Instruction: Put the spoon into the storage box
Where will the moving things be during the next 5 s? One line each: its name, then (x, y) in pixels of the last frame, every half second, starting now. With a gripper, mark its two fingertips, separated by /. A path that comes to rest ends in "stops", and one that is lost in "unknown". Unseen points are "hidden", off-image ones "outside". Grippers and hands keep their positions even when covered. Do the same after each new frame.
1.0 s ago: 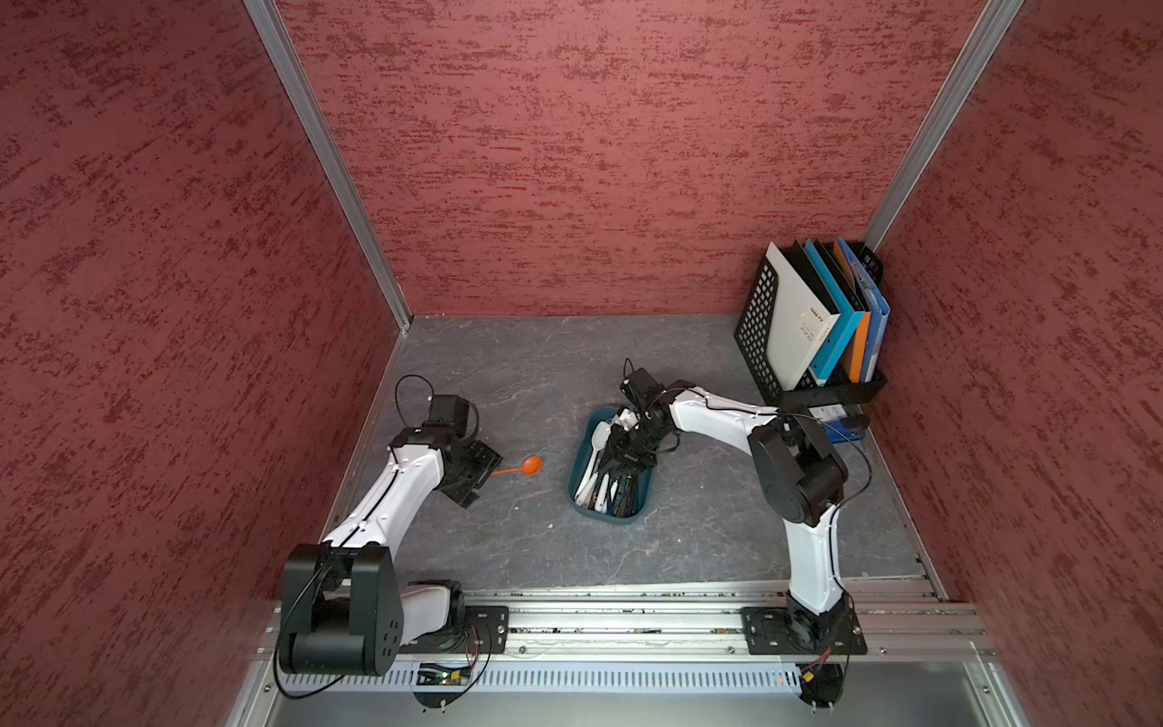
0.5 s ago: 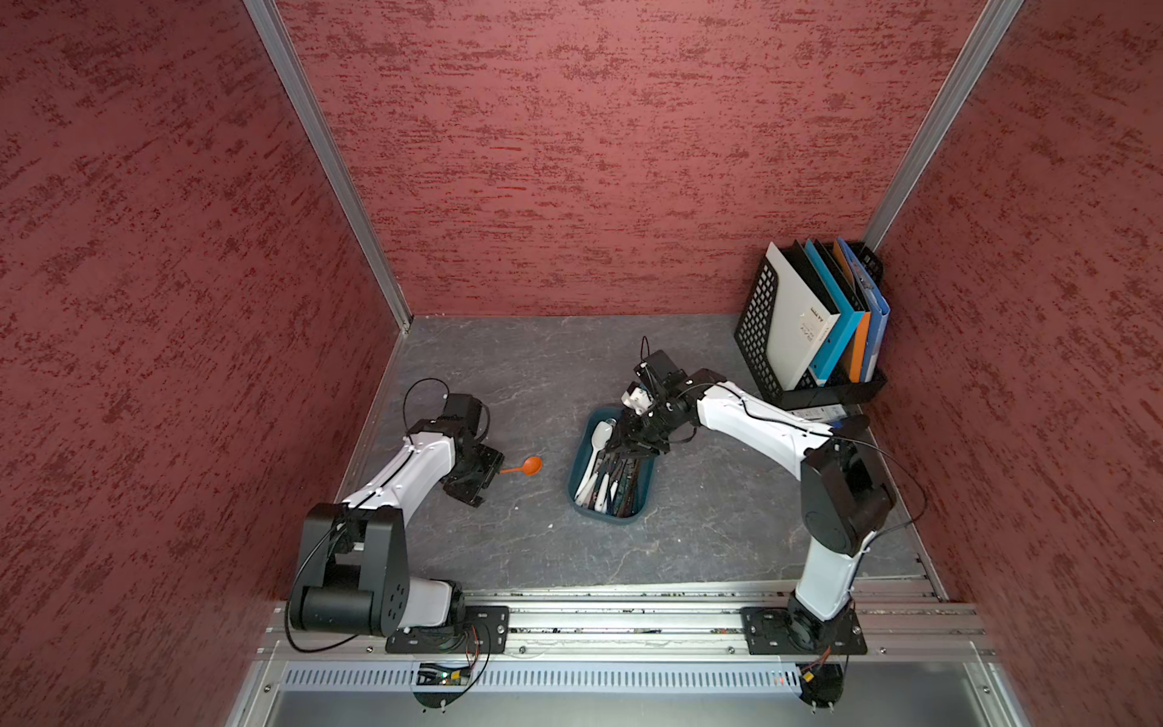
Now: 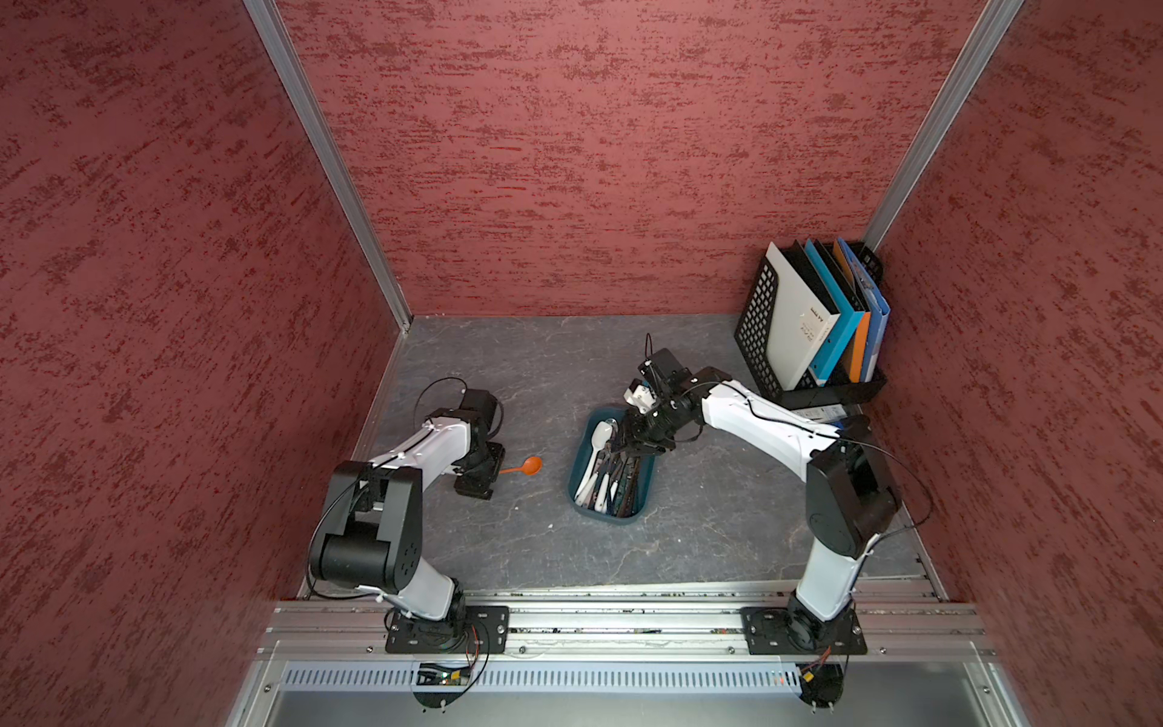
orange spoon: (509, 471) (509, 471) (514, 471) (525, 471) (541, 454) (554, 435) (573, 415) (601, 402) (620, 401) stops
robot's left gripper: (485, 498)/(493, 472) (486, 487)/(491, 466) (491, 478)/(492, 474) (509, 473)/(509, 470) (515, 472)/(515, 469) (529, 449)/(529, 446) (558, 421)/(557, 418) (586, 409)/(586, 406) (604, 405)/(604, 402) (611, 411)/(611, 408) (607, 441)/(610, 409)
robot's right gripper: (613, 450)/(627, 453) (617, 443)/(630, 447) (617, 443)/(631, 447) (609, 431)/(621, 436) (605, 429)/(617, 435) (601, 434)/(615, 439) (608, 414)/(622, 417) (610, 408)/(622, 413) (615, 399)/(626, 406) (624, 400)/(627, 402) (625, 401)/(627, 402)

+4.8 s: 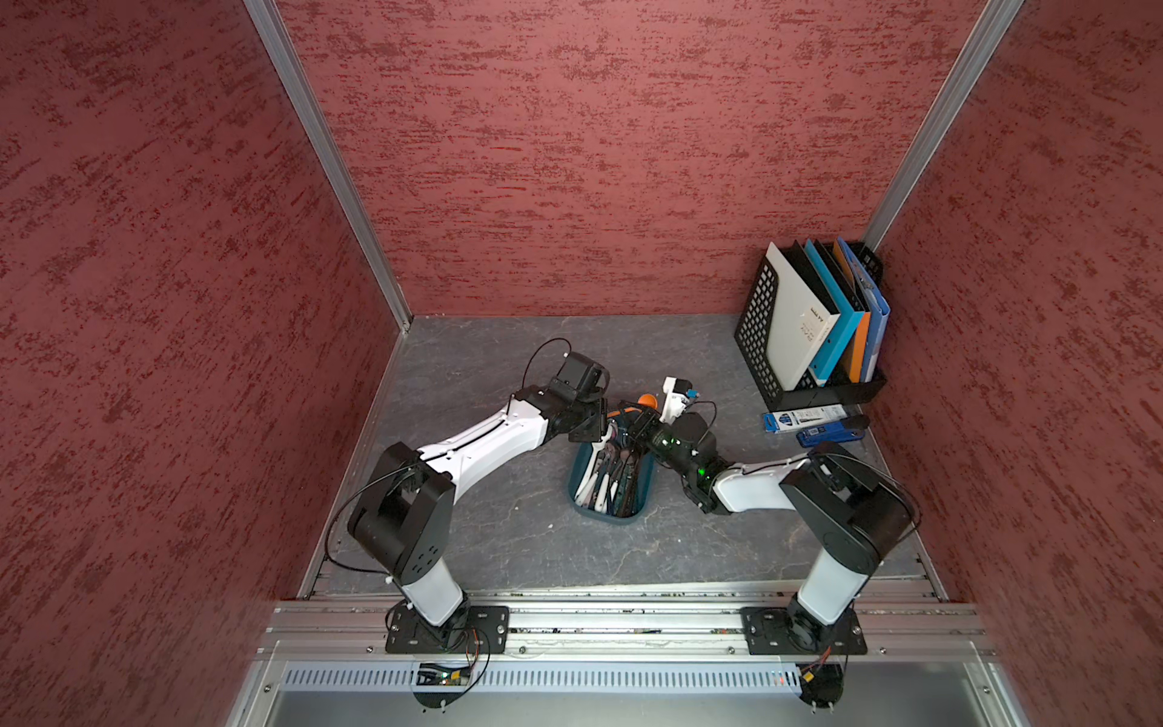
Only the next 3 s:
orange spoon: (622, 411) (620, 405) (613, 430) (606, 454) (602, 471) stops
robot's left gripper: (607, 422)/(607, 413) (578, 423)/(588, 388) (518, 413)/(541, 386) (504, 423)/(532, 400) (478, 419)/(515, 403) (441, 431)/(484, 418) (454, 416)/(496, 411)
robot's right gripper: (623, 402)/(625, 403) (621, 397)/(623, 398) (613, 443)/(616, 445) (608, 459)/(614, 463) (616, 447)/(637, 455) (697, 399)/(739, 395) (731, 422)/(772, 421)

